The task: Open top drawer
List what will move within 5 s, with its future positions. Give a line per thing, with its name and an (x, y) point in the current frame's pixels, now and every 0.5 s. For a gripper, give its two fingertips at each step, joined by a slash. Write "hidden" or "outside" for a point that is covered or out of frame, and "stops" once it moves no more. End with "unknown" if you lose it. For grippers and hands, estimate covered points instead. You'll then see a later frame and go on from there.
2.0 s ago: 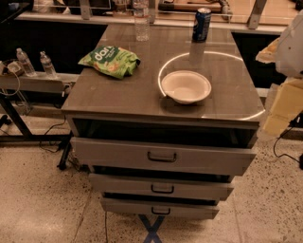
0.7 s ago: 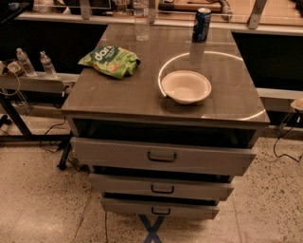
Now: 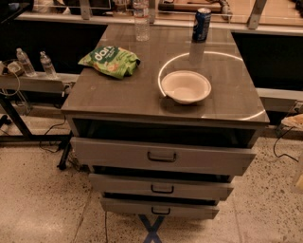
grey drawer with black handle: (163, 149) (163, 149) (163, 149) (163, 149) (163, 149) (163, 149) (163, 149) (163, 151) (162, 154) (162, 158) (162, 163)
white gripper with yellow fingers: (282, 121)/(294, 191) (266, 131)/(281, 205) (251, 141)/(268, 219) (233, 147)/(251, 225) (212, 144)/(226, 215) (196, 141)/(206, 206) (188, 137)/(197, 197) (190, 144)/(195, 186) (191, 152)/(192, 174) (195, 161)/(196, 181) (199, 171)/(199, 187)

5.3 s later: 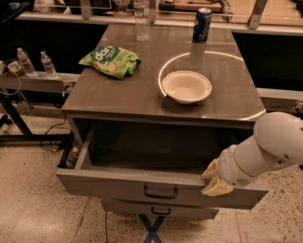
grey drawer with black handle: (161, 166) (161, 171) (160, 175) stops
white gripper with yellow fingers: (202, 177)/(202, 192) (207, 186)/(207, 201) (212, 196)/(213, 211) (212, 192)/(213, 209) (214, 170)/(220, 217) (212, 147)/(224, 223) (200, 147)/(207, 199) (190, 153)/(192, 175) (189, 162)/(190, 166) (193, 167)/(194, 171) (198, 173)/(199, 177)

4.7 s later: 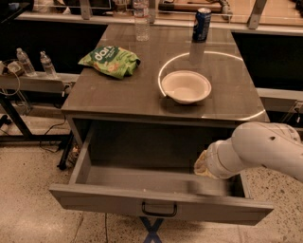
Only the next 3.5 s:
grey drawer with black handle: (160, 174) (160, 174) (160, 177) (159, 182) (159, 185) (159, 188) stops
white gripper with yellow fingers: (194, 168)/(195, 172) (201, 177)/(202, 181) (208, 190)/(208, 194) (213, 201)/(214, 206) (219, 211)/(220, 215) (224, 215)/(225, 220) (230, 211)/(232, 217) (240, 189)/(242, 194)

